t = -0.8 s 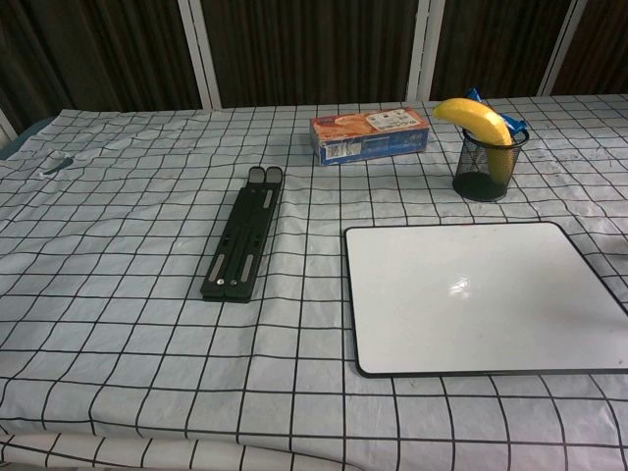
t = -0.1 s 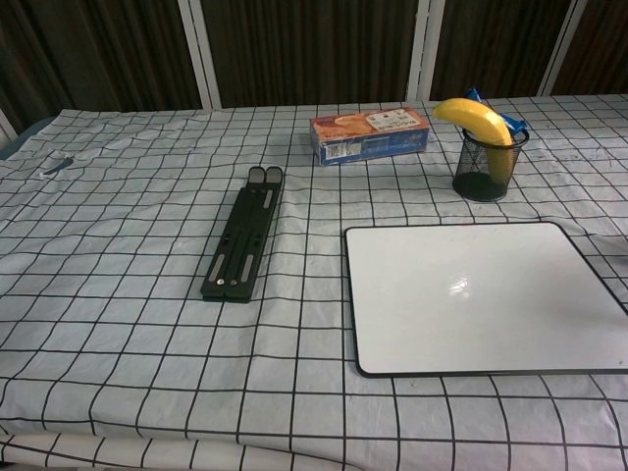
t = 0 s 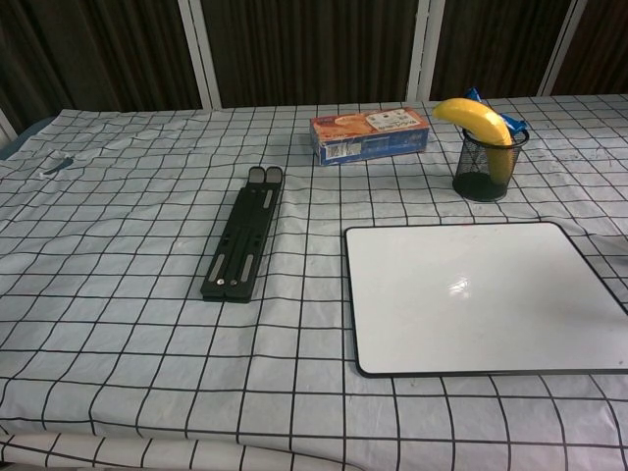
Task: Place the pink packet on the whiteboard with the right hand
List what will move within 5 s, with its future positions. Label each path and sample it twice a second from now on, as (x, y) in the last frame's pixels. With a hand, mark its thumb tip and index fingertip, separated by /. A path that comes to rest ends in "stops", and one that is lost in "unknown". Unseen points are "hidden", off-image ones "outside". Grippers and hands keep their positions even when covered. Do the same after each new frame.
pink patterned packet: hidden hidden (520, 248) (506, 259) (496, 266) stops
right robot hand: outside outside (543, 278)/(492, 228) (547, 280)/(487, 216) outside outside outside outside outside (626, 251)/(626, 234) (585, 226)/(576, 206)

